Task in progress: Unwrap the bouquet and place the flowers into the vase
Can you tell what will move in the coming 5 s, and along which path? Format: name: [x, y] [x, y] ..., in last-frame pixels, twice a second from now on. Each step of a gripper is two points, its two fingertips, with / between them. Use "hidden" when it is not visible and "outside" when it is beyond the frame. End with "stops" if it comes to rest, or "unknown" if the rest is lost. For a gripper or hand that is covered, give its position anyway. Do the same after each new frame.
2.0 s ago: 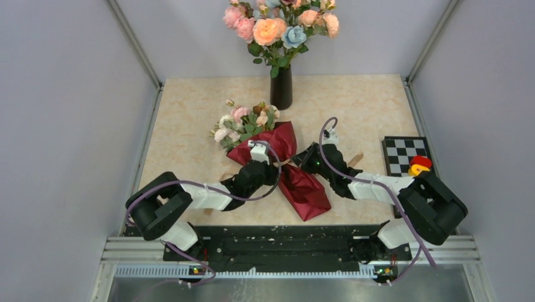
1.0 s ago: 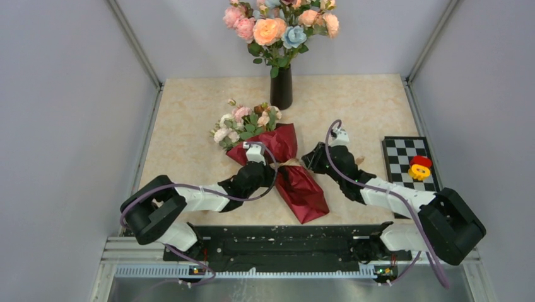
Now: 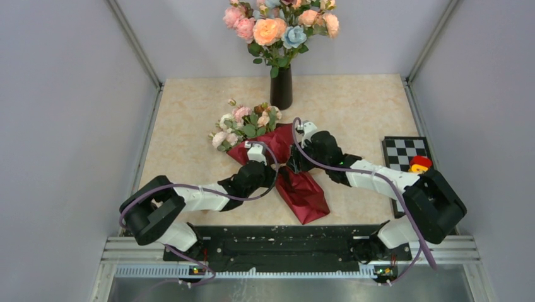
robot's left gripper: [276, 172]/[276, 172] [276, 172]/[276, 172] [276, 172]/[276, 172] [276, 172]/[276, 172] [276, 173]/[276, 173] [276, 173]/[276, 173] [274, 173]/[274, 173] [272, 174]/[272, 174] [266, 175]/[269, 175] [269, 163]/[280, 167] [273, 167]/[282, 171]
robot's right gripper: [287, 163]/[296, 159] [289, 160]/[296, 157] [287, 158]/[296, 155] [287, 156]/[294, 154] [288, 156]/[294, 154] [289, 157]/[293, 155] [296, 156]/[296, 156] [303, 158]/[303, 158] stops

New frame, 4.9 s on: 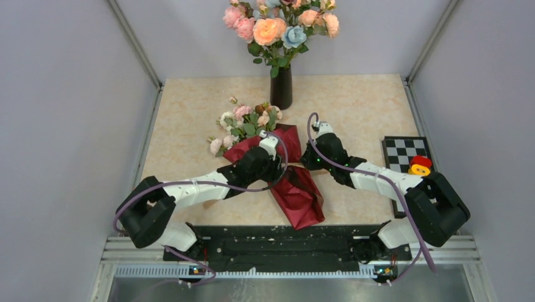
robot's left gripper: [272, 167]/[282, 171] [276, 168]/[279, 170] [274, 168]/[274, 168] [266, 171]/[266, 171] [257, 180]/[257, 180] [253, 182]/[253, 182] [253, 182]/[253, 182] [249, 172]/[257, 171] [258, 164]/[270, 166] [262, 165]/[274, 168] [265, 165]/[277, 169]
robot's right gripper: [302, 159]/[302, 159] [301, 160]/[301, 160] [302, 158]/[302, 158] [305, 159]/[305, 159] [306, 159]/[306, 159] [306, 159]/[307, 159] [303, 156]/[313, 153] [297, 169]/[306, 167] [295, 163]/[302, 163] [291, 160]/[297, 161] [291, 162]/[297, 164]

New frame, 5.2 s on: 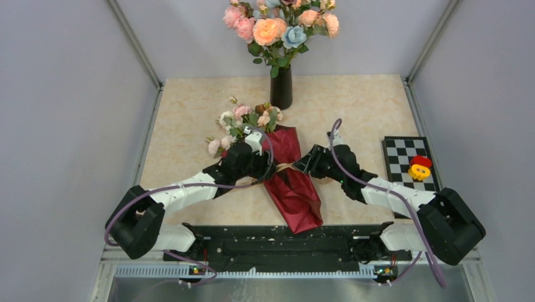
tan ribbon: [282, 171] [282, 171] [282, 170] [281, 170] [279, 169] [275, 169] [268, 171] stops
robot's left gripper: [265, 165]/[277, 168] [269, 166]/[276, 168] [272, 167]/[274, 167] [270, 163]/[270, 163] [259, 163]/[259, 163] [242, 172]/[242, 172] [230, 179]/[230, 179] [229, 184]/[229, 184] stops
robot's right gripper: [294, 164]/[300, 166] [293, 164]/[300, 166] [289, 159]/[295, 162] [291, 158]/[292, 159] [299, 158]/[299, 158] [310, 160]/[310, 160] [319, 166]/[319, 166] [320, 161]/[329, 164] [302, 153]/[316, 147] [273, 170]/[285, 157] [268, 177]/[280, 165]

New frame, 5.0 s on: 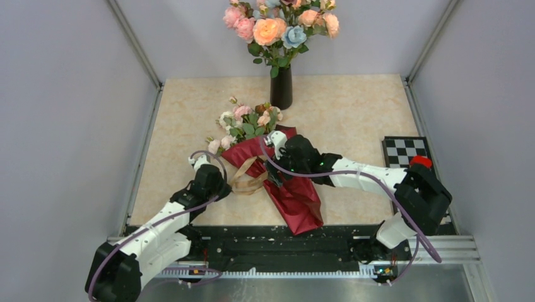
tan ribbon: [266, 174] [266, 174] [266, 173] [267, 173] [269, 170] [272, 169] [277, 170] stops
robot's left gripper: [230, 187]/[230, 187] [230, 186]/[230, 186] [229, 185]/[229, 185] [228, 185]/[228, 185] [220, 183]/[220, 183] [213, 189]/[213, 189] [211, 192]/[211, 192] [206, 196]/[214, 188] [212, 175]/[231, 169] [219, 178]/[233, 171] [211, 182]/[223, 172]
robot's right gripper: [269, 177]/[279, 165] [272, 174]/[279, 167] [275, 171]/[280, 166] [280, 167]/[280, 167] [294, 151]/[294, 151] [330, 150]/[330, 150] [349, 146]/[349, 146] [355, 141]/[358, 143] [348, 130]/[364, 138] [341, 136]/[356, 141] [335, 142]/[349, 146]

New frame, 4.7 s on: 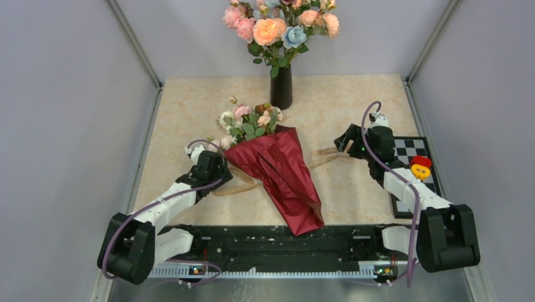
dark red wrapping paper: [280, 173] [280, 173] [280, 173] [280, 173] [280, 173] [281, 173] [284, 172] [289, 169] [293, 167] stops
robot's left gripper: [215, 182]/[229, 173] [206, 184]/[217, 172] [202, 183]/[217, 168] [222, 173]/[237, 162] [230, 172]/[244, 160] [234, 169]/[242, 162] [238, 164]/[239, 164] [234, 162]/[234, 162] stops
robot's right gripper: [336, 141]/[351, 145] [334, 143]/[349, 147] [328, 145]/[342, 147] [296, 183]/[307, 174] [291, 196]/[302, 187] [296, 183]/[299, 181] [309, 172]/[309, 172] [334, 159]/[334, 159] [343, 164]/[343, 164] [344, 165]/[357, 171] [331, 149]/[345, 151]

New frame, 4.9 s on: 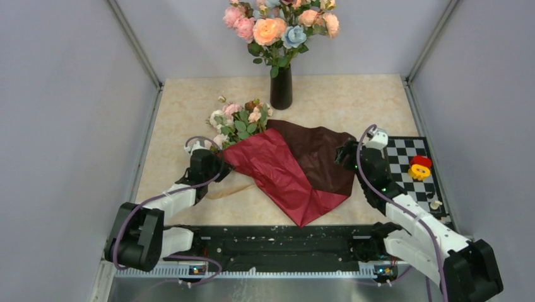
robot's left gripper: [233, 165]/[233, 165] [233, 166]/[233, 166] [233, 166]/[233, 166] [233, 166]/[233, 166] [233, 168]/[233, 168] [226, 168]/[238, 159] [217, 168]/[236, 159] [217, 165]/[237, 158] [209, 164]/[229, 156] [206, 162]/[227, 154] [221, 178]/[237, 169]
robot's right gripper: [338, 148]/[353, 152] [286, 162]/[293, 159] [287, 173]/[292, 171] [307, 156]/[313, 157] [341, 145]/[348, 147] [330, 141]/[342, 143] [296, 166]/[307, 164] [294, 176]/[302, 173] [284, 177]/[284, 177] [253, 202]/[253, 202] [248, 202]/[248, 202]

